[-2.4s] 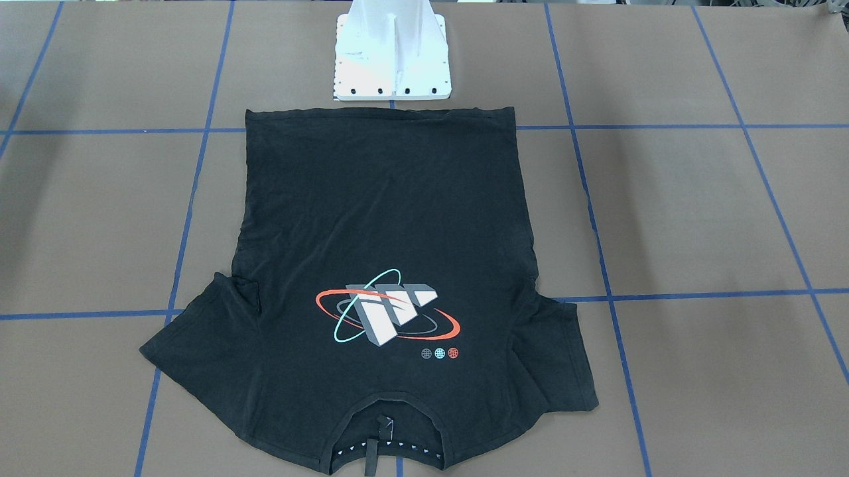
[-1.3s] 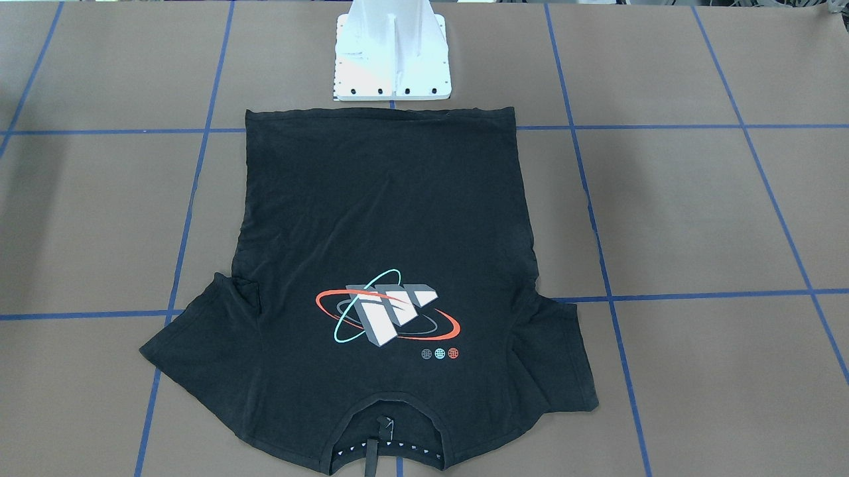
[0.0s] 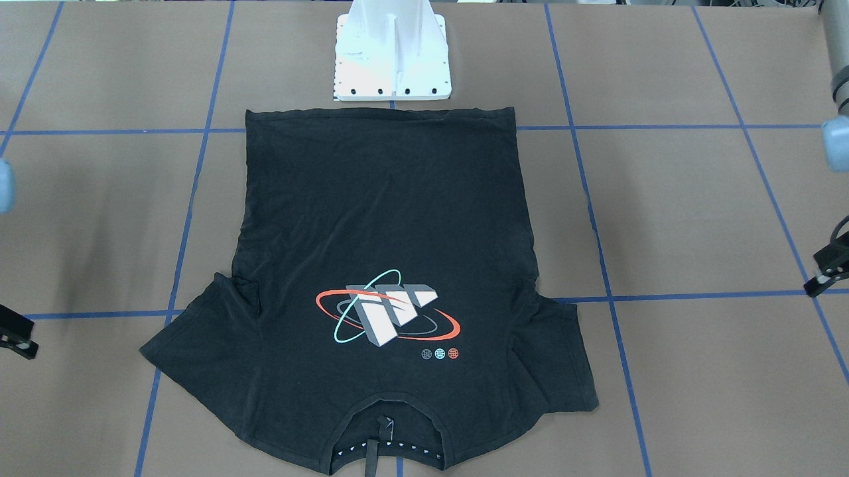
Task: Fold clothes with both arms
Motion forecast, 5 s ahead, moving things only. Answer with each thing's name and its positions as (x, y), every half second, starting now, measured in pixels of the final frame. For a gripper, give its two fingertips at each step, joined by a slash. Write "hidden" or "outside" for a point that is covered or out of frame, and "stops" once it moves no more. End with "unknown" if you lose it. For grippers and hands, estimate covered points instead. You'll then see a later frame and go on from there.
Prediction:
robot's left gripper: outside/(806, 294) (792, 341)/(743, 325) (748, 347)/(700, 334) (737, 347)/(690, 334) stops
robot's right gripper: (39, 356)/outside (128, 364)/(69, 379) (167, 353)/(114, 366) (178, 348)/(130, 360) (183, 345)/(136, 357) (181, 343)/(135, 354) (178, 345)/(142, 354) (174, 346)/(151, 352) (160, 350)/(159, 350) (167, 346)/(166, 347) (255, 333)/(254, 333)

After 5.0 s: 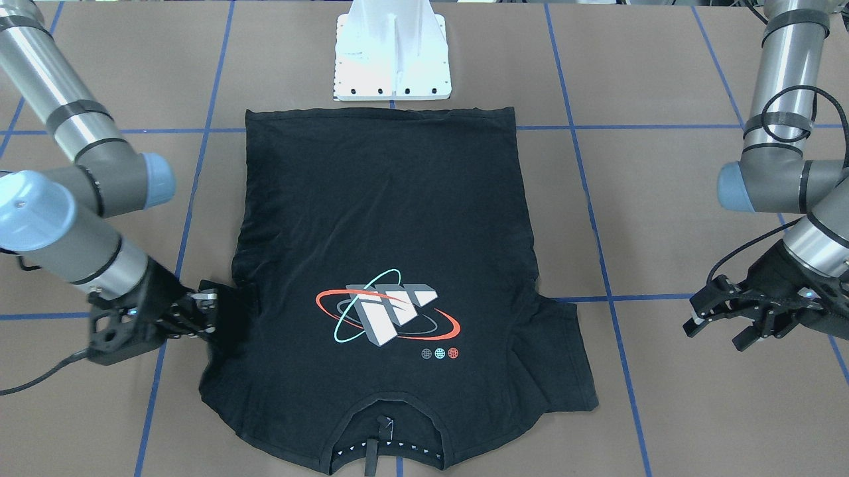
robot's left gripper: (734, 346)/(687, 333) (735, 346)/(689, 333) (735, 346)/(689, 333) (735, 346)/(689, 333) (729, 348)/(683, 336) (702, 358)/(656, 348) (649, 375)/(602, 369) (626, 400)/(582, 398) (623, 404)/(583, 405) (602, 397)/(572, 397) (598, 397)/(574, 396)
robot's right gripper: (248, 333)/(247, 334) (309, 345)/(309, 345) (313, 368)/(312, 368) (323, 374)/(321, 374) (343, 365)/(309, 370) (330, 338)/(273, 346) (292, 305)/(236, 314) stops

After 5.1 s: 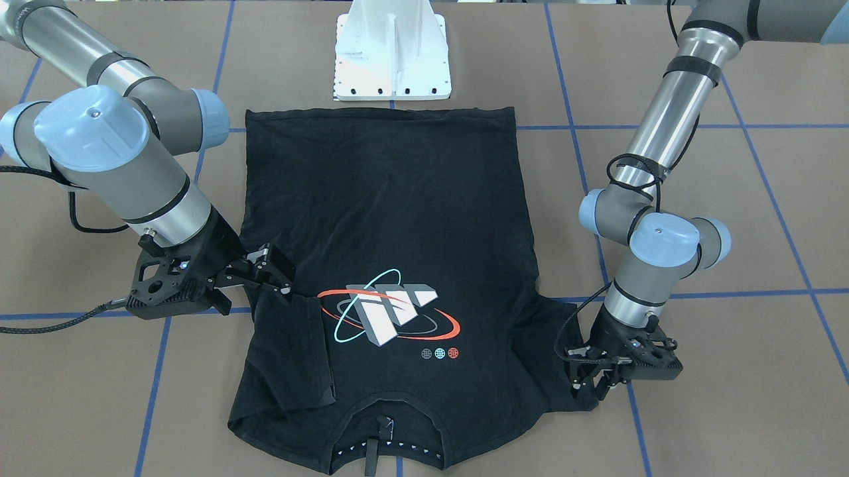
robot's left gripper: (597, 396)/(575, 396) (596, 396)/(576, 396) (587, 396)/(583, 396) (579, 395)/(579, 395) (560, 373)/(560, 373) (516, 359)/(516, 359) (471, 382)/(471, 382) (451, 381)/(450, 381) (444, 376)/(443, 376) (463, 375)/(428, 381) (466, 362)/(421, 367)
robot's right gripper: (289, 300)/(233, 310) (289, 301)/(233, 311) (289, 302)/(233, 311) (289, 302)/(232, 311) (288, 302)/(232, 311) (287, 302)/(230, 311) (279, 306)/(223, 315) (274, 307)/(217, 316) stops

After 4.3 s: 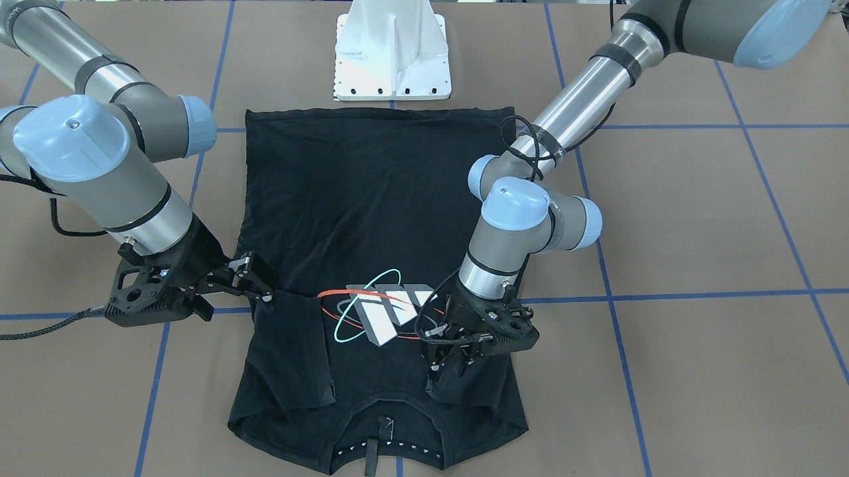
robot's left gripper: (452, 376)/(438, 379) (465, 371)/(420, 378) (478, 345)/(434, 348) (513, 291)/(473, 289) (559, 230)/(520, 223) (594, 189)/(557, 180) (617, 176)/(582, 164) (621, 168)/(590, 153) (615, 165)/(585, 150) stops
robot's right gripper: (272, 308)/(215, 316) (272, 308)/(215, 316) (272, 306)/(216, 314) (269, 289)/(215, 297) (247, 239)/(195, 245) (215, 193)/(166, 197) (194, 149)/(148, 154) (200, 120)/(156, 127) (201, 101)/(161, 113) (231, 101)/(191, 112) (248, 111)/(209, 121)

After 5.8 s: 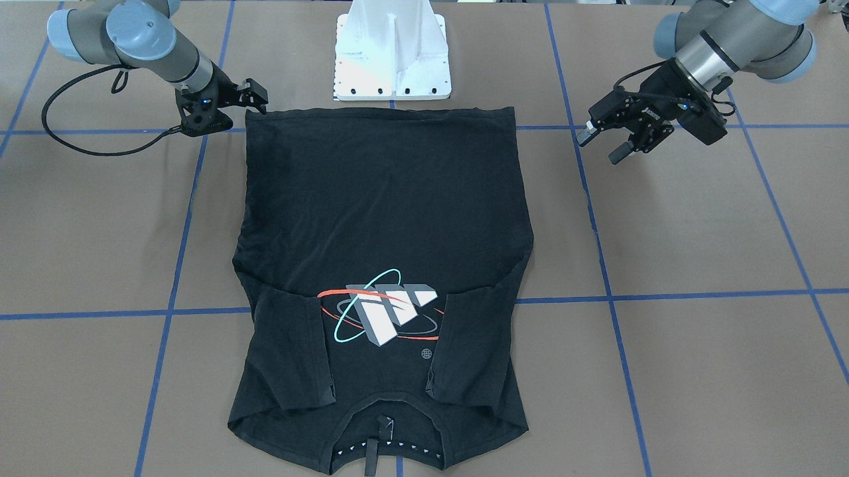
robot's right gripper: (264, 112)/(226, 120) (265, 111)/(232, 119) (266, 110)/(237, 116) (266, 110)/(240, 115) stops

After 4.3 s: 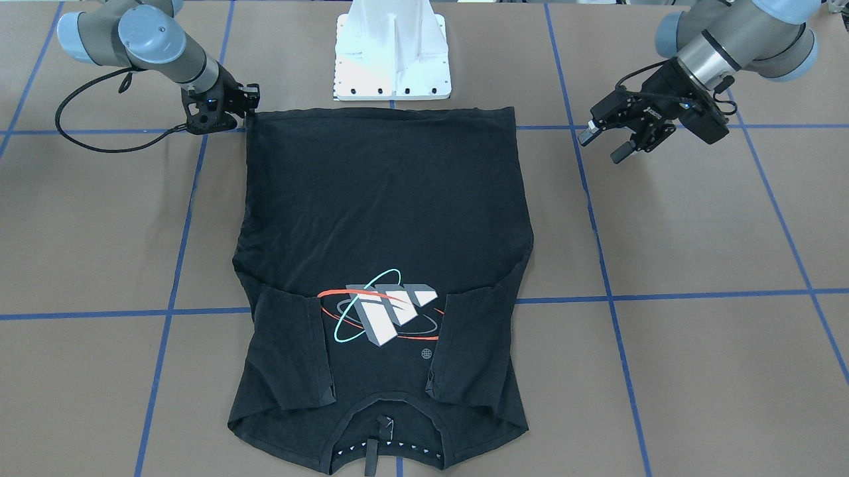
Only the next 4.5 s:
robot's left gripper: (610, 161)/(580, 145) (610, 161)/(580, 145) (610, 161)/(580, 145) (609, 161)/(579, 145) (608, 160)/(578, 143) (595, 150)/(566, 134) (550, 128)/(523, 116) (516, 113)/(490, 105) (512, 115)/(485, 111) (511, 114)/(484, 111)

